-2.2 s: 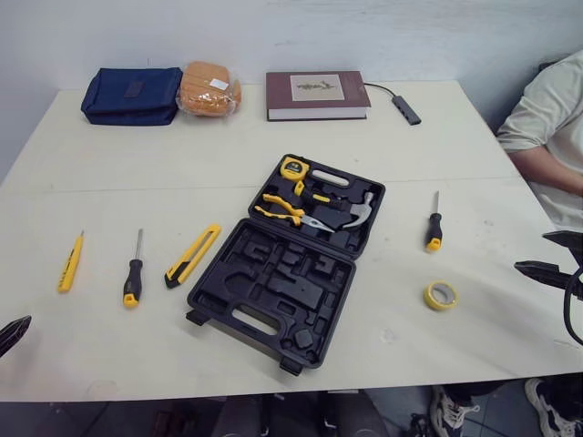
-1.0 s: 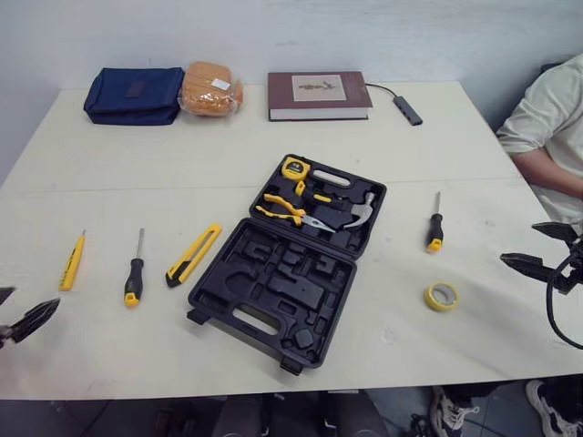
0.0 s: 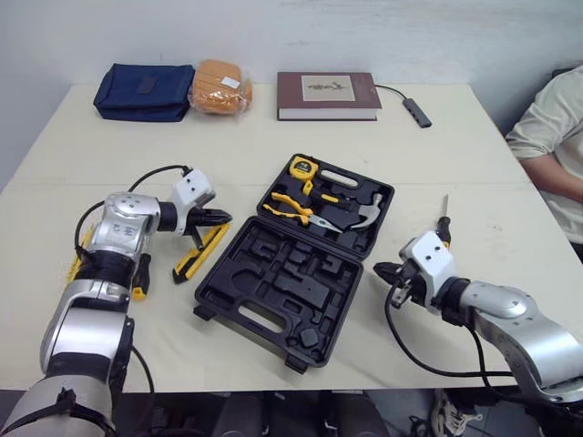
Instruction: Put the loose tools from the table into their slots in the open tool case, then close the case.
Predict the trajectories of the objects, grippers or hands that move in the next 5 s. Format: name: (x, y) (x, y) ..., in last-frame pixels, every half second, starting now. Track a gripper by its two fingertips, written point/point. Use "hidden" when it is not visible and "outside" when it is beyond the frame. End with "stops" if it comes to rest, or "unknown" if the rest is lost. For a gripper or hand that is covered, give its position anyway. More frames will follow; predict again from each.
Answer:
black tool case: (291, 261) (291, 261) (301, 265) (299, 279) (301, 294) (303, 303) (305, 312) stops
black and yellow flathead screwdriver: (139, 270) hidden hidden hidden hidden hidden (139, 270) (139, 270) (139, 270) (139, 270) (149, 259)
left gripper: (229, 215)/(232, 218) (253, 211)/(256, 216) (255, 219)/(256, 224) (248, 242)/(247, 248) (219, 266)/(223, 274) (159, 281)/(177, 292) (100, 296)/(131, 310) (19, 316)/(41, 330) (76, 293)/(113, 294) (136, 282)/(163, 280) (149, 271)/(166, 272)
right gripper: (376, 265)/(373, 269) (368, 262)/(366, 266) (369, 261)/(368, 266) (368, 268)/(367, 272) (383, 271)/(379, 280) (424, 262)/(412, 282) (465, 252)/(446, 284) (536, 258)/(507, 288) (473, 234)/(457, 271) (362, 216)/(368, 273) (332, 206)/(339, 266)

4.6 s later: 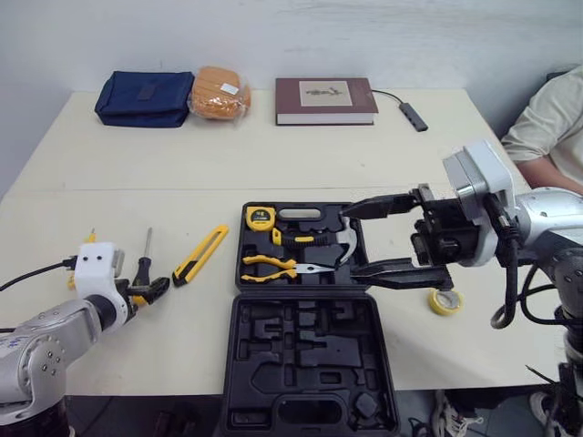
black and yellow flathead screwdriver: (139, 270) (151, 256) (178, 256) (228, 278) (277, 300) (298, 319) (297, 314) (295, 304) stops
left gripper: (146, 281)/(169, 279) (150, 268)/(165, 270) (172, 267)/(180, 272) (218, 283)/(221, 291) (265, 299)/(263, 310) (285, 309)/(279, 325) (287, 306)/(282, 321) (290, 301)/(288, 312) (296, 302)/(295, 308) (297, 303)/(296, 308) (293, 307)/(291, 314)
right gripper: (339, 213)/(350, 275) (330, 204)/(336, 264) (334, 212)/(335, 269) (354, 243)/(352, 296) (375, 274)/(369, 323) (381, 288)/(375, 337) (379, 287)/(373, 336) (378, 284)/(371, 333) (373, 281)/(367, 330) (372, 280)/(365, 329) (383, 272)/(372, 318)

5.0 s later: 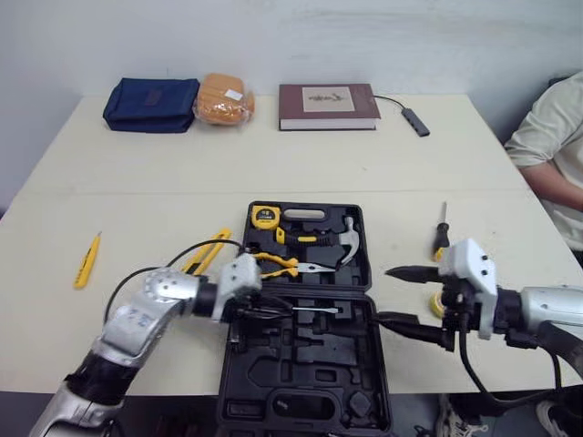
black and yellow Phillips screwdriver: (441, 229) (441, 229) (441, 229) (441, 229) (439, 227) (417, 241) (370, 280) (323, 320) (315, 327) stops
left gripper: (293, 307)/(291, 314) (94, 302)/(127, 305) (34, 294)/(79, 298) (140, 250)/(168, 276) (246, 205)/(256, 249) (281, 204)/(283, 253) (260, 243)/(256, 295) (238, 283)/(229, 337) (241, 291)/(232, 345) (249, 291)/(241, 345) (250, 290)/(247, 342)
right gripper: (383, 272)/(372, 318) (497, 264)/(470, 292) (544, 252)/(507, 272) (499, 237)/(462, 249) (455, 231)/(422, 237) (425, 245)/(400, 253) (386, 279)/(373, 295) (347, 313)/(346, 336) (332, 322)/(333, 341) (324, 325)/(324, 337) (326, 319)/(325, 328)

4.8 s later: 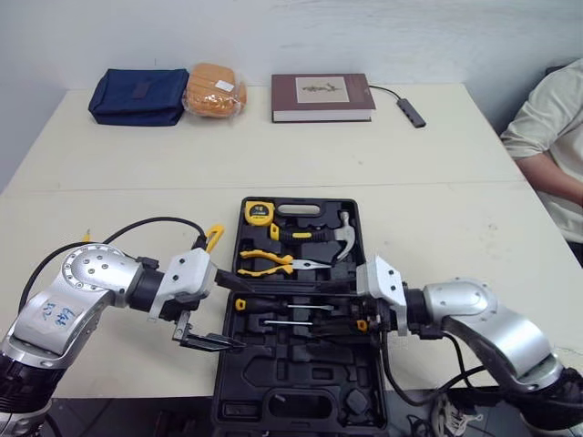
yellow voltage tester pen: (80, 260) (80, 260) (80, 260) (80, 260) (80, 260) (80, 260) (80, 260) (80, 260) (109, 266) (236, 300) (277, 339)
left gripper: (254, 291)/(247, 345) (245, 288)/(247, 337) (236, 284)/(246, 329) (196, 286)/(217, 322) (33, 308)/(70, 321) (27, 298)/(71, 296) (48, 279)/(89, 275) (63, 269)/(94, 267) (100, 271)/(111, 274) (219, 298)/(221, 313) (260, 333)/(257, 347)
right gripper: (319, 327)/(319, 334) (337, 307)/(334, 320) (355, 287)/(349, 306) (397, 268)/(385, 290) (534, 253)/(501, 272) (485, 231)/(461, 262) (359, 211)/(356, 262) (326, 214)/(331, 274) (332, 229)/(337, 289) (354, 278)/(362, 339) (363, 300)/(373, 360)

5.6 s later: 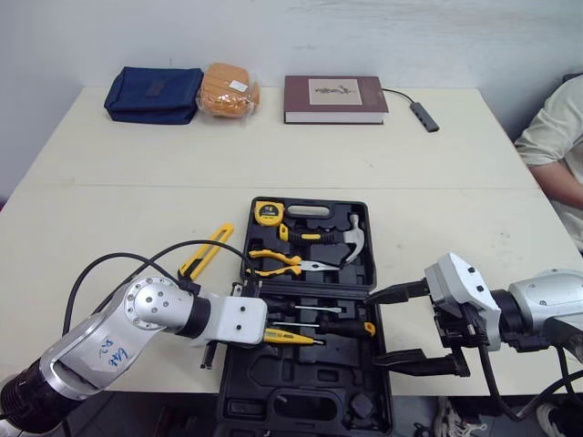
yellow utility knife: (200, 256) (200, 256) (200, 256) (200, 256) (200, 256) (200, 256) (200, 256) (200, 256) (203, 253) (206, 250) (210, 247)
left gripper: (266, 326)/(262, 347) (272, 330)/(269, 345) (277, 334)/(276, 342) (278, 334)/(274, 344) (276, 333)/(266, 348) (190, 313)/(196, 330) (47, 281)/(85, 297) (114, 254)/(145, 276) (142, 251)/(166, 271) (171, 247)/(188, 267) (200, 244)/(210, 262)
right gripper: (363, 300)/(373, 361) (360, 297)/(365, 356) (356, 293)/(358, 351) (355, 292)/(355, 349) (356, 293)/(355, 347) (434, 291)/(421, 334) (565, 287)/(530, 311) (502, 254)/(475, 289) (452, 253)/(433, 295) (403, 252)/(391, 302) (353, 251)/(349, 309)

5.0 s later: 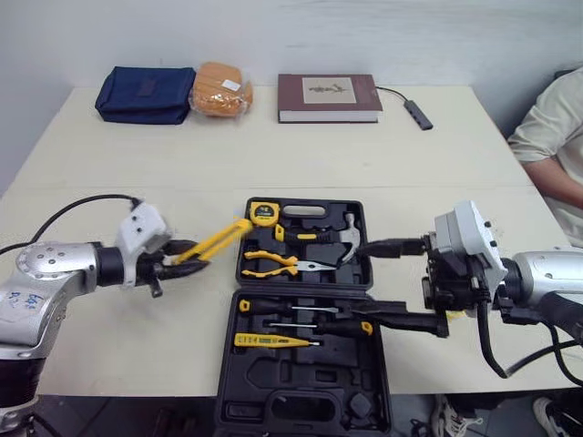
yellow utility knife: (210, 247) (301, 334) (308, 369) (304, 373) stops
left gripper: (200, 244)/(210, 262) (292, 325)/(292, 352) (297, 361)/(296, 386) (297, 362)/(292, 390) (315, 362)/(310, 392) (305, 372)/(302, 378) (294, 357)/(291, 372) (258, 316)/(259, 343) (189, 271)/(202, 301) (206, 253)/(213, 296) (291, 265)/(281, 327)
right gripper: (353, 251)/(349, 309) (378, 306)/(385, 370) (389, 320)/(396, 382) (391, 321)/(398, 384) (384, 322)/(391, 387) (381, 321)/(388, 386) (387, 312)/(390, 373) (429, 299)/(421, 351) (509, 296)/(487, 335) (521, 295)/(502, 333) (467, 296)/(466, 344)

